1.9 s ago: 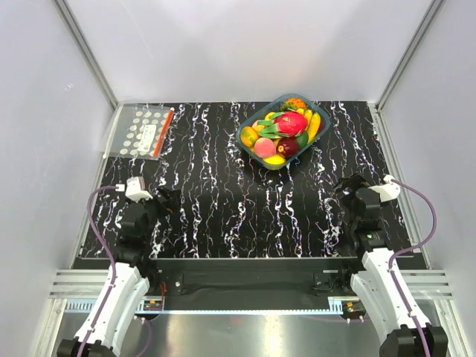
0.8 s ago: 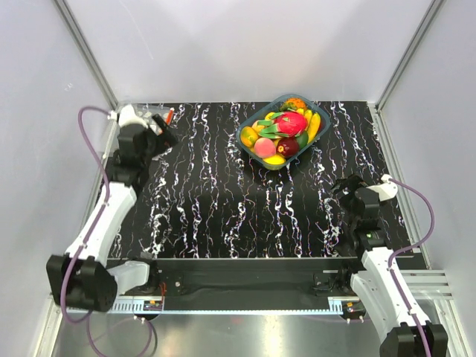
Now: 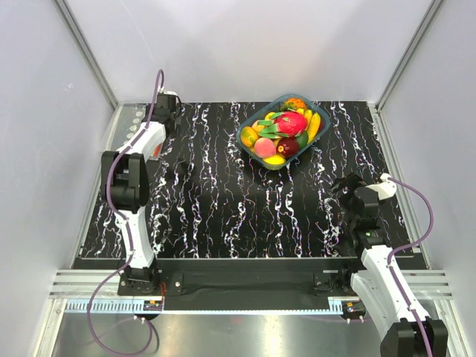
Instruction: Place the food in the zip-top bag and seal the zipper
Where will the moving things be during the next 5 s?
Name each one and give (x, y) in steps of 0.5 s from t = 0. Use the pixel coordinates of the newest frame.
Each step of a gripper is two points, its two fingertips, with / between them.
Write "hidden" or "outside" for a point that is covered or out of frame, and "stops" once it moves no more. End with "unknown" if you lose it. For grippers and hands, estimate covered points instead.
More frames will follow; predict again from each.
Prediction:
clear zip-top bag with orange zipper: (140, 132) (140, 132) (140, 132) (140, 132) (138, 131) (138, 131) (141, 131) (156, 140) (177, 163) (193, 183) (204, 190)
robot's left gripper: (150, 131)/(169, 133) (153, 123)/(165, 125) (153, 124)/(163, 126) (153, 128)/(163, 130) (155, 135)/(156, 136) (152, 134)/(158, 136) (155, 136)/(155, 136) (171, 128)/(171, 128) (195, 172)/(195, 172) (210, 193)/(210, 193) (218, 202)/(218, 202)
robot's right gripper: (337, 179)/(355, 195) (337, 179)/(355, 194) (337, 179)/(355, 194) (337, 179)/(355, 194) (337, 178)/(355, 194) (337, 179)/(355, 194) (336, 179)/(354, 194) (334, 179)/(352, 194) (324, 179)/(342, 190) (280, 188)/(294, 190) (238, 191)/(251, 191)

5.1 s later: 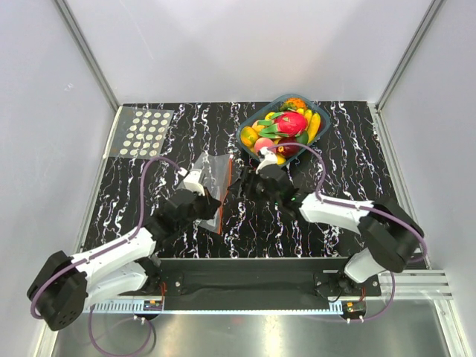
clear zip-top bag with orange zipper: (206, 191) (210, 191) (219, 192) (221, 198) (222, 196) (222, 196) (224, 196) (219, 193) (215, 199) (216, 196) (213, 192)
robot's left gripper: (220, 202)/(220, 202) (220, 202)/(220, 202) (215, 200)/(215, 200) (209, 191)/(226, 197) (201, 186)/(223, 193) (213, 192)/(231, 200) (223, 194)/(228, 196) (201, 177)/(201, 177) (194, 183)/(194, 183) (206, 189)/(206, 189) (207, 188)/(207, 188)
robot's right gripper: (229, 188)/(242, 188) (228, 190)/(236, 191) (239, 196)/(239, 196) (234, 196)/(234, 196) (234, 193)/(234, 193) (234, 194)/(234, 194) (234, 194)/(234, 194) (239, 198)/(239, 198) (240, 202)/(242, 202) (246, 197)/(246, 197) (238, 188)/(250, 188)

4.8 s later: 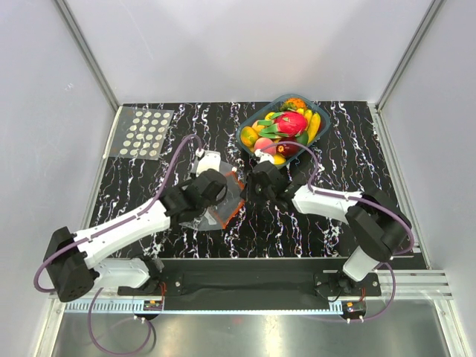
clear zip-top bag with orange zipper: (213, 193) (212, 191) (211, 188) (211, 187) (210, 187) (210, 187) (210, 187) (211, 188) (213, 189) (217, 186) (227, 187)
pink peach: (265, 147) (265, 147) (265, 147) (265, 147) (265, 148) (266, 149) (260, 154) (246, 173) (243, 180) (244, 185) (246, 193)
robot's left gripper: (208, 189)/(208, 189) (210, 184)/(210, 184) (214, 178)/(214, 178) (212, 176)/(212, 176) (212, 175)/(212, 175) (212, 176)/(212, 176) (212, 177)/(212, 177) (217, 179)/(217, 179) (223, 181)/(223, 181) (230, 178)/(230, 178) (239, 178)/(239, 178)
robot's right gripper: (242, 195)/(245, 195) (242, 173)/(259, 173) (256, 153)/(278, 158) (265, 147)/(283, 162) (261, 138)/(277, 155) (264, 141)/(275, 156) (257, 141)/(273, 151) (237, 168)/(252, 171) (234, 176)/(247, 180) (237, 179)/(251, 184) (237, 186)/(254, 191)

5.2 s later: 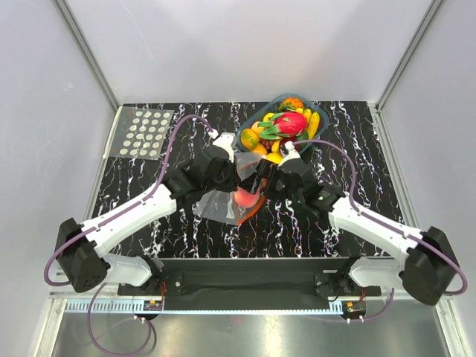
clear zip-top bag with orange zipper: (231, 189) (234, 192) (219, 177) (216, 177) (217, 178) (219, 177) (217, 182) (220, 181) (227, 181) (215, 179) (209, 178)
pink peach: (246, 196) (234, 199) (211, 186) (206, 186) (207, 186) (208, 186) (204, 189) (206, 189) (215, 191) (207, 191) (198, 193)
dark red apple: (289, 147) (289, 147) (289, 147) hidden hidden hidden (270, 161) (253, 173) (233, 188) (215, 194) (207, 195)
pink dragon fruit: (286, 124) (286, 124) (286, 124) (286, 124) (286, 124) (286, 126) (286, 140) (287, 144) stops
robot's left gripper: (240, 180)/(240, 180) (234, 179)/(234, 179) (208, 160)/(208, 160) (205, 163)/(205, 163) (209, 163)/(209, 163) (213, 162)/(213, 162) (218, 165)/(218, 165) (222, 164)/(222, 164) (225, 163)/(225, 163) (204, 166)/(204, 166) (196, 166)/(196, 166)
robot's right gripper: (241, 185)/(260, 190) (258, 182)/(274, 184) (272, 157)/(295, 162) (272, 152)/(295, 156) (280, 146)/(302, 151) (282, 146)/(300, 151) (270, 159)/(287, 162) (249, 176)/(263, 173) (230, 175)/(249, 173) (246, 152)/(269, 153) (243, 137)/(267, 138)

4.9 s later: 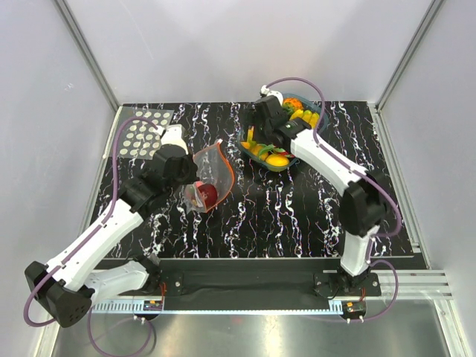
orange-green mango: (250, 139) (251, 139) (252, 139) (254, 143) (249, 163) (229, 170) (212, 169) (214, 172) stops
robot's left gripper: (196, 166)/(196, 166) (198, 167)/(198, 167) (198, 167)/(198, 167) (200, 165)/(200, 165) (203, 162)/(203, 162) (205, 164)/(205, 164) (207, 163)/(207, 163) (206, 162)/(206, 162) (205, 167)/(205, 167) stops
robot's right gripper: (244, 136)/(268, 138) (243, 140)/(263, 141) (247, 143)/(260, 143) (253, 141)/(266, 141) (256, 172)/(266, 170) (234, 179)/(245, 177) (219, 170)/(240, 169) (242, 152)/(266, 152) (259, 123)/(283, 125) (261, 128)/(281, 126) (269, 130)/(279, 128)

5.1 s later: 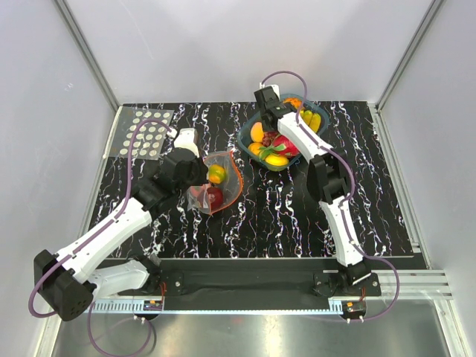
clear zip-top bag with orange zipper: (214, 184) (215, 184) (215, 184) (219, 182) (231, 187) (233, 192) (229, 194) (227, 195) (230, 192) (235, 183) (219, 181)
pink peach: (199, 193) (199, 193) (200, 193) (203, 191) (217, 196) (216, 197) (211, 197) (210, 197) (221, 199) (239, 202) (206, 197)
dark red apple: (213, 199) (213, 199) (213, 199) (217, 197) (230, 201) (231, 203) (227, 205) (226, 206) (233, 204) (241, 197) (215, 196)
orange-green mango: (216, 174) (216, 174) (218, 175) (221, 177) (236, 184) (236, 191) (231, 188) (230, 185) (235, 184) (243, 178) (214, 175)
bunch of red grapes: (271, 136) (267, 137) (263, 138) (261, 162) (245, 178) (242, 192) (238, 201) (235, 203) (236, 199) (229, 187) (206, 186)
robot's left gripper: (207, 168)/(207, 168) (208, 168)/(208, 168) (209, 169)/(209, 169) (214, 162)/(214, 162) (225, 166)/(225, 166) (237, 171)/(237, 171) (230, 177)/(230, 177) (228, 177)/(228, 177) (222, 176)/(222, 176) (219, 177)/(219, 177) (200, 163)/(200, 163)
robot's right gripper: (271, 128)/(276, 128) (267, 126)/(271, 126) (264, 121)/(267, 120) (259, 147)/(261, 145) (239, 159)/(241, 157) (231, 181)/(247, 171) (240, 180)/(254, 171) (252, 200)/(265, 197) (253, 199)/(253, 199) (243, 169)/(243, 169) (243, 182)/(252, 181)

